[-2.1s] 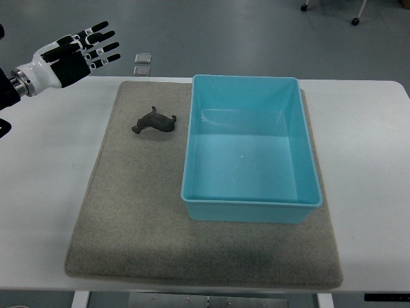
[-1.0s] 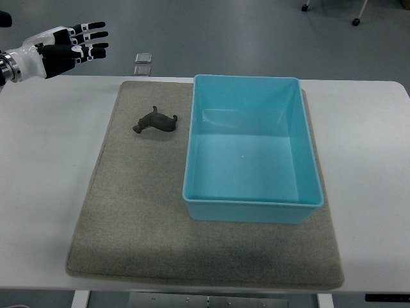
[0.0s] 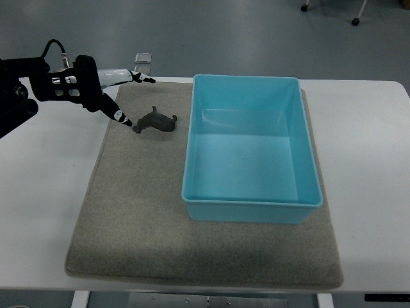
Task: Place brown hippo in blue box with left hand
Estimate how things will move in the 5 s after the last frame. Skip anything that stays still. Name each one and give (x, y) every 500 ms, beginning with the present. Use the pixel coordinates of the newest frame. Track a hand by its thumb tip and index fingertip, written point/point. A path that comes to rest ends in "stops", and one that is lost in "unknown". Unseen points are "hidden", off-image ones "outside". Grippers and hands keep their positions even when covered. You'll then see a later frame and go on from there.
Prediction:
brown toy hippo: (156, 121) (156, 121) (156, 121) (156, 122) (156, 122) (155, 121) (155, 118) (159, 96) (182, 84) (219, 115) (231, 130)
black and white robot hand: (132, 125)/(155, 81) (141, 133)/(166, 91) (150, 141)/(177, 101) (153, 138)/(175, 108) (156, 135)/(173, 116) (158, 131)/(172, 118) (158, 128)/(170, 115) (160, 106)/(175, 93) (182, 95)/(201, 81) (217, 126)/(236, 113) (229, 140)/(248, 128)

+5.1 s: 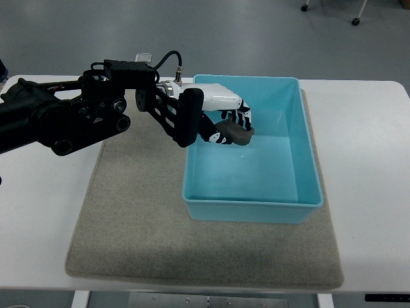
brown toy hippo: (232, 132) (233, 144) (233, 151) stops
black and white robot hand: (231, 142)/(249, 130) (228, 137)/(261, 109) (227, 107)/(252, 46) (198, 66)/(205, 12) (167, 57)/(169, 12) (137, 49)/(134, 13) (115, 50)/(113, 22) (105, 57)/(111, 36) stops

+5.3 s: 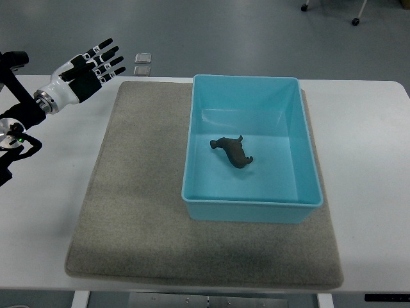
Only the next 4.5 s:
black and white robot hand: (104, 58)/(112, 40) (104, 56)/(113, 38) (105, 56)/(113, 37) (107, 57)/(115, 38) (117, 55)/(126, 37) (123, 52)/(132, 34) (127, 51)/(136, 33) (133, 58)/(143, 41) (143, 65)/(152, 48) (152, 71)/(161, 53)
human hand: outside outside (33, 23)/(37, 26) (15, 13)/(21, 15) (9, 12)/(16, 13) (5, 12)/(9, 13) (1, 11)/(4, 12) outside outside outside

